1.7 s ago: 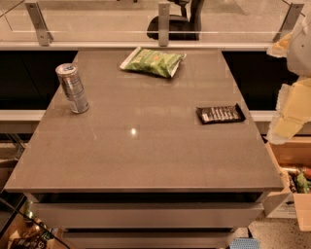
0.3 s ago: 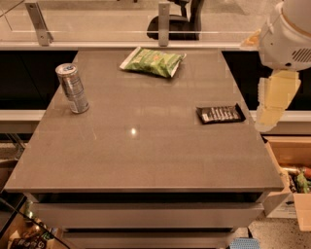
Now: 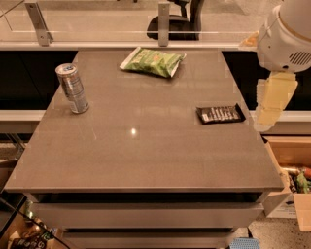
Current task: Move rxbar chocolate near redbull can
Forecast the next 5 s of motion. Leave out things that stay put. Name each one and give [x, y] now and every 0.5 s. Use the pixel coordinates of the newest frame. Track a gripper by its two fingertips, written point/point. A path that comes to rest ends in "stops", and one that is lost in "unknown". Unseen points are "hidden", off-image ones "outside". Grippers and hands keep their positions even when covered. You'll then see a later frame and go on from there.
robot gripper: [261, 128]/[240, 47] [254, 126]/[234, 51] [249, 123]/[230, 54] [240, 121]/[221, 60] [235, 124]/[216, 67] [232, 130]/[212, 76] [231, 132]/[210, 80] [230, 133]/[210, 82] [229, 137]/[208, 87] [227, 134]/[209, 93] [225, 132]/[210, 99]

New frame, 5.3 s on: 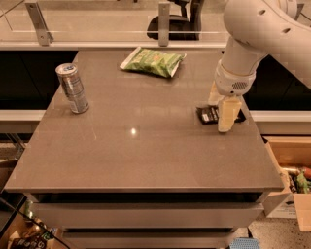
black rxbar chocolate bar: [221, 114] [222, 114] [220, 113] [219, 108] [216, 104] [207, 98] [196, 93] [185, 89] [180, 88] [164, 86] [151, 86]
robot gripper: [224, 130]/[211, 103] [220, 122]/[215, 107] [219, 120]/[214, 106] [217, 116]/[211, 101] [214, 111]/[208, 96] [206, 106]/[199, 90] [194, 101]/[187, 85] [183, 97]/[176, 80] [179, 96]/[173, 79] [162, 94]/[156, 77] [149, 94]/[144, 77]

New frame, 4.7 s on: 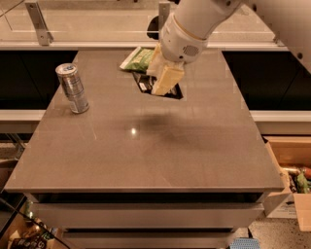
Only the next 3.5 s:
black rxbar chocolate bar: [158, 86] [147, 86] [137, 87] [128, 89] [119, 90] [117, 93] [116, 95] [115, 97]
robot gripper: [156, 94]/[151, 76] [145, 94]/[140, 77] [135, 95]/[131, 78] [126, 96]/[122, 80] [117, 98]/[114, 82] [115, 100]/[112, 84] [114, 103]/[111, 87] [113, 104]/[110, 89]

